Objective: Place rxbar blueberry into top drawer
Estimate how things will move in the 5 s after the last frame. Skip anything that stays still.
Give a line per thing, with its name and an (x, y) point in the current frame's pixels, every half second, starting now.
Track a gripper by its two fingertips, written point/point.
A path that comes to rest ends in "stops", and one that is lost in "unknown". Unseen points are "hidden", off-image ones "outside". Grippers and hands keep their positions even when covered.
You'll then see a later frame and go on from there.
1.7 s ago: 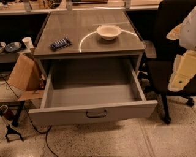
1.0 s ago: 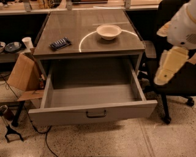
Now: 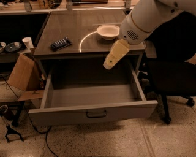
robot gripper: (107, 67)/(122, 29) (106, 67)/(122, 29) (93, 64)/(109, 28) (74, 59)/(90, 27) (57, 53)/(73, 25) (51, 50)/(66, 24) (52, 50)/(65, 26) (54, 50)/(67, 30) (53, 48)/(66, 30) (52, 47)/(64, 31) (48, 50)/(61, 33)

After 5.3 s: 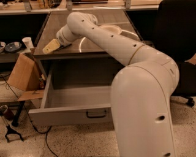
dark blue snack bar: (61, 44) (59, 45) (56, 47) (58, 49) (63, 54) (69, 59) (75, 63) (82, 75) (86, 85) (88, 89) (89, 91)
robot gripper: (45, 52)/(58, 34) (46, 53)/(56, 40) (49, 52)/(52, 45) (51, 53)/(54, 47) (56, 58)/(59, 53) (62, 63)/(64, 58) (69, 67)/(71, 61) (76, 78)/(77, 74) (81, 89)/(81, 84) (84, 92)/(84, 87) (84, 94)/(85, 88)

